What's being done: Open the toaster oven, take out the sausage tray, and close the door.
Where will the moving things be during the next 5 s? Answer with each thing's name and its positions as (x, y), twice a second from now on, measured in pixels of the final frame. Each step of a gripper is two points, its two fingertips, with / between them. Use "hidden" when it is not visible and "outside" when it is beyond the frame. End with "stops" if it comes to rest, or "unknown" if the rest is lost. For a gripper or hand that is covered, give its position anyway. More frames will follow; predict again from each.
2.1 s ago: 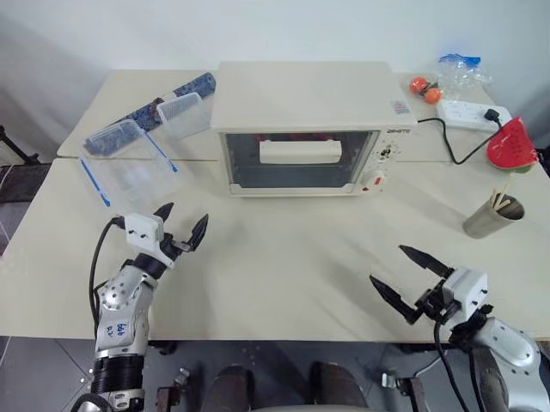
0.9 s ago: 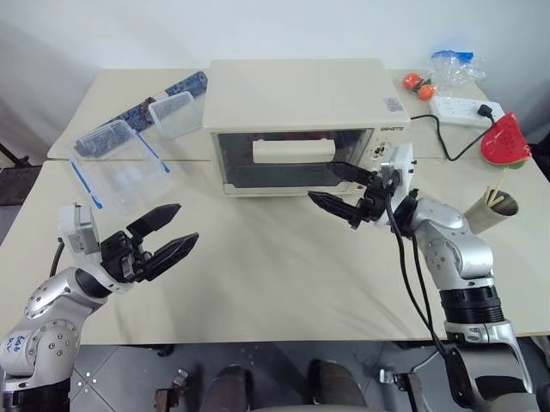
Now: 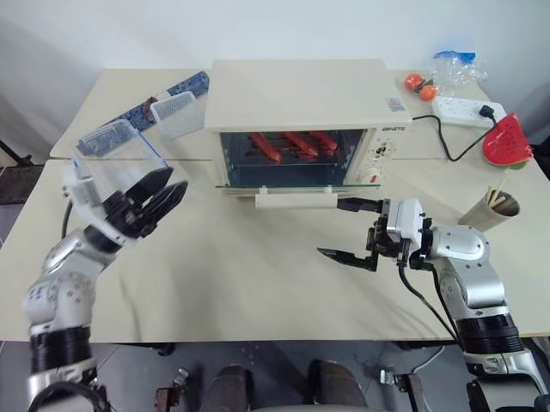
glass toaster oven door: (294, 190) (293, 195) (296, 217) (289, 225) (285, 225) (280, 226) (277, 226) (274, 227) (273, 227) (276, 226) (282, 225)
metal baking tray: (289, 143) (289, 143) (295, 143) (289, 143) (284, 143) (276, 143) (272, 144) (268, 145) (267, 156) (274, 176) (284, 196)
red sausage: (266, 147) (266, 147) (272, 147) (266, 147) (260, 146) (253, 146) (249, 147) (246, 148) (244, 158) (251, 181) (261, 205)
red sausage: (300, 143) (300, 143) (307, 143) (300, 143) (294, 143) (286, 142) (282, 142) (280, 142) (280, 153) (288, 175) (297, 196)
red sausage: (321, 138) (321, 138) (328, 139) (322, 138) (316, 138) (309, 137) (304, 136) (300, 136) (300, 143) (306, 163) (315, 187)
left gripper: (173, 167)/(187, 181) (238, 167)/(240, 170) (252, 205)/(253, 208) (247, 225)/(249, 229) (217, 224)/(228, 238) (184, 219)/(208, 244) (181, 216)/(207, 243) (182, 213)/(209, 241) (194, 192)/(219, 222) (193, 199)/(216, 227) (191, 223)/(209, 245)
right gripper: (316, 249)/(333, 203) (322, 255)/(338, 210) (356, 272)/(373, 232) (366, 240)/(393, 201) (319, 201)/(334, 170) (288, 161)/(288, 143) (275, 151)/(272, 142) (272, 158)/(271, 154) (272, 173)/(271, 169) (279, 198)/(278, 195) (292, 221)/(291, 218)

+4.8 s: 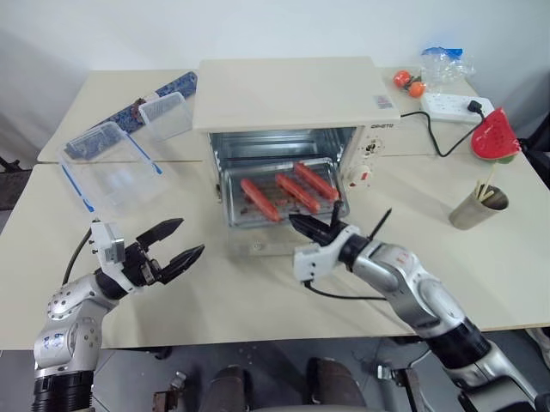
glass toaster oven door: (282, 225) (282, 225) (282, 225) (281, 225) (282, 225) (281, 225) (284, 225) (286, 225) (287, 216) (287, 202) (286, 188)
metal baking tray: (284, 192) (285, 203) (286, 213) (284, 219) (283, 221) (274, 223) (214, 238) (158, 256) (139, 256) (135, 252) (132, 248)
red sausage: (260, 200) (263, 212) (265, 224) (263, 232) (262, 236) (251, 240) (197, 255) (148, 280) (133, 280) (130, 276) (128, 271)
red sausage: (297, 192) (297, 203) (297, 213) (294, 220) (293, 223) (281, 229) (225, 238) (173, 252) (155, 250) (151, 247) (148, 243)
red sausage: (316, 182) (312, 194) (308, 206) (303, 213) (302, 217) (291, 220) (234, 227) (178, 240) (159, 237) (155, 234) (151, 230)
left gripper: (184, 219)/(205, 245) (202, 228)/(216, 245) (220, 237)/(227, 245) (233, 239)/(235, 244) (237, 239)/(237, 243) (229, 243)/(229, 247) (176, 265)/(177, 269) (131, 293)/(133, 296) (118, 295)/(121, 298) (117, 292)/(119, 294) (115, 288)/(118, 291)
right gripper: (290, 218)/(289, 215) (295, 227)/(294, 223) (300, 235)/(299, 232) (301, 240)/(300, 237) (301, 245)/(299, 240) (298, 265)/(300, 239) (323, 273)/(332, 228) (362, 264)/(368, 244) (373, 239)/(374, 235) (365, 215)/(366, 211) (357, 191)/(358, 188)

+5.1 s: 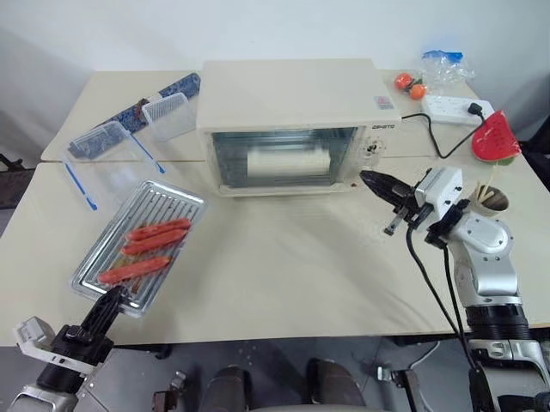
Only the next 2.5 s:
glass toaster oven door: (286, 167) (291, 163) (293, 160) (306, 160) (306, 160) (290, 159)
metal baking tray: (140, 246) (210, 252) (278, 257) (302, 264) (308, 261) (298, 261)
red sausage: (135, 270) (193, 269) (249, 268) (277, 270) (282, 267) (272, 266)
red sausage: (154, 242) (219, 253) (281, 263) (306, 273) (311, 270) (301, 270)
red sausage: (158, 229) (227, 244) (292, 257) (318, 270) (323, 268) (313, 266)
left gripper: (121, 287)/(124, 289) (175, 278)/(176, 281) (229, 268)/(229, 271) (257, 262)/(256, 265) (266, 257)/(263, 261) (248, 251)/(244, 255)
right gripper: (360, 174)/(361, 172) (365, 238)/(372, 213) (368, 298)/(383, 252) (370, 315)/(388, 270) (369, 310)/(389, 267) (363, 304)/(382, 260)

